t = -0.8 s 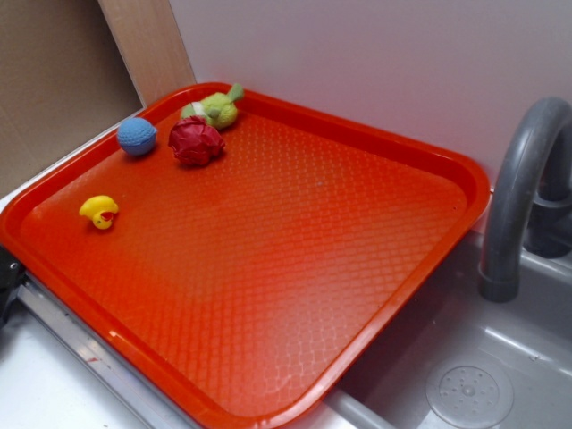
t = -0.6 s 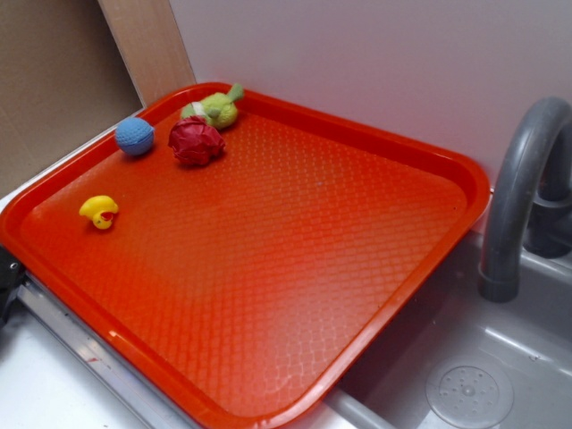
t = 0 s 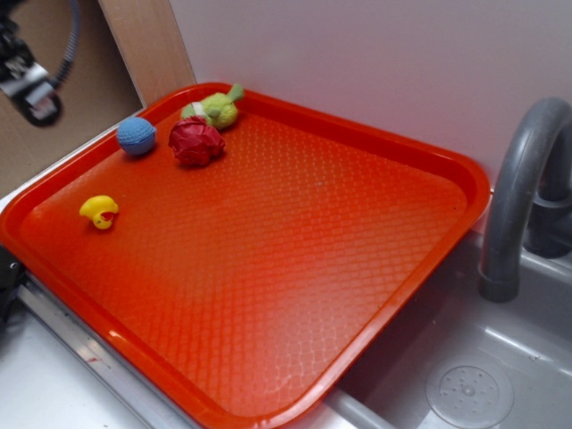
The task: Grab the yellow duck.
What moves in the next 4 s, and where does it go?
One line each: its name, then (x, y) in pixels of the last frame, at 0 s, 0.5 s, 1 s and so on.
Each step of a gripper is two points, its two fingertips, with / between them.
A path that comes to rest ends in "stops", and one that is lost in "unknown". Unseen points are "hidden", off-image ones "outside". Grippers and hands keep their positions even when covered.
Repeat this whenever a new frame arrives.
yellow rubber duck: (99, 211) (99, 212) (100, 220) (97, 225) (94, 227) (93, 227) (91, 228) (92, 232) (86, 217)
robot's right gripper: outside/(10, 92) (44, 155)/(55, 190) (103, 196)/(107, 227) (132, 201)/(136, 225) (91, 165)/(93, 198) (79, 161)/(80, 195) (80, 209)/(78, 245) (93, 219)/(90, 255) (83, 216)/(81, 241)

